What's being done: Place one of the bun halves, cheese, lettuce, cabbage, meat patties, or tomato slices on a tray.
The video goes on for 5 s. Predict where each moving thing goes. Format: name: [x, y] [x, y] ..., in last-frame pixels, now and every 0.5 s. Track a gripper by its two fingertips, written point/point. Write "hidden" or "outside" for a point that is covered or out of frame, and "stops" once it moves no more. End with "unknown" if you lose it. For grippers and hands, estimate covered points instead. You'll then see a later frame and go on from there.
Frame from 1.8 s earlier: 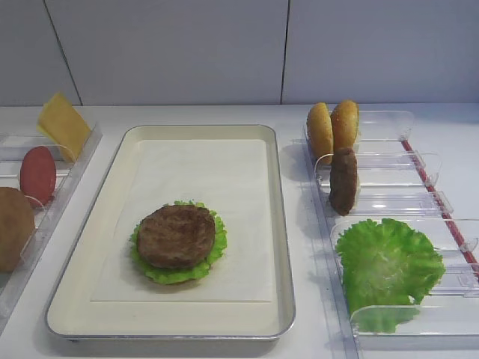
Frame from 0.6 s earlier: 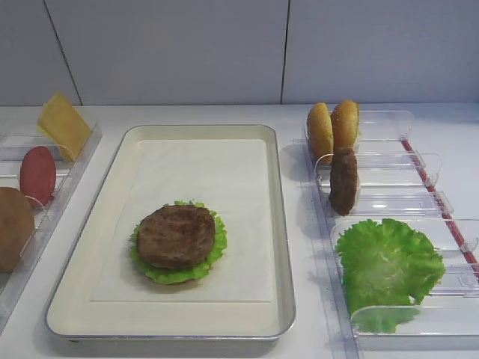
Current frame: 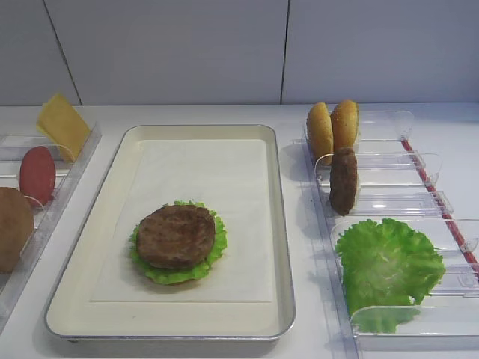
yellow cheese slice: [64, 127] [64, 127] [64, 127] [64, 127] [64, 127] [64, 127] [64, 127] [66, 124] [68, 118] [61, 89] [71, 66]
robot's left gripper: outside outside outside [3, 38]/[38, 38] [41, 69]/[68, 68] [60, 87]/[84, 84] [61, 92]/[85, 91] [70, 107]/[87, 105] [77, 105]/[81, 105] [68, 60]/[68, 60] [79, 41]/[80, 41]

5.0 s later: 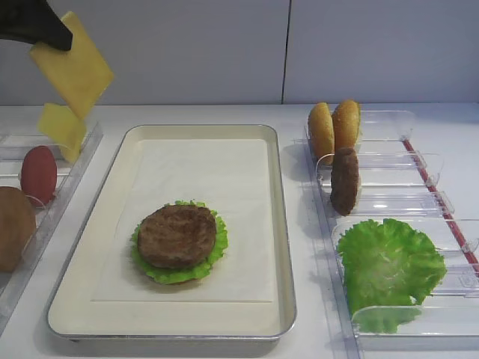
yellow cheese slice: [73, 66] [125, 136] [173, 201] [176, 205] [183, 202] [191, 208] [191, 212] [189, 222] [186, 219] [184, 219] [171, 212]
robot's left gripper: [80, 39]/[80, 39] [135, 117]/[135, 117] [164, 185]/[165, 185] [168, 193]/[168, 193] [177, 178]/[178, 177] [186, 193]/[186, 193] [189, 195]/[189, 195] [185, 204]/[186, 204] [174, 203]/[174, 203] [174, 204]/[174, 203] [156, 198]/[157, 198]

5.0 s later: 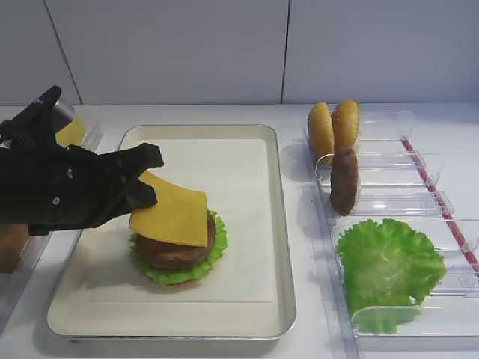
yellow cheese slice: [170, 212] [173, 222] [171, 230] stops
robot's left gripper: [155, 198]/[155, 198] [161, 206]/[164, 204] [144, 213]/[185, 197] [124, 193]/[162, 176] [98, 141]/[132, 143] outside/[20, 131] outside outside outside outside outside

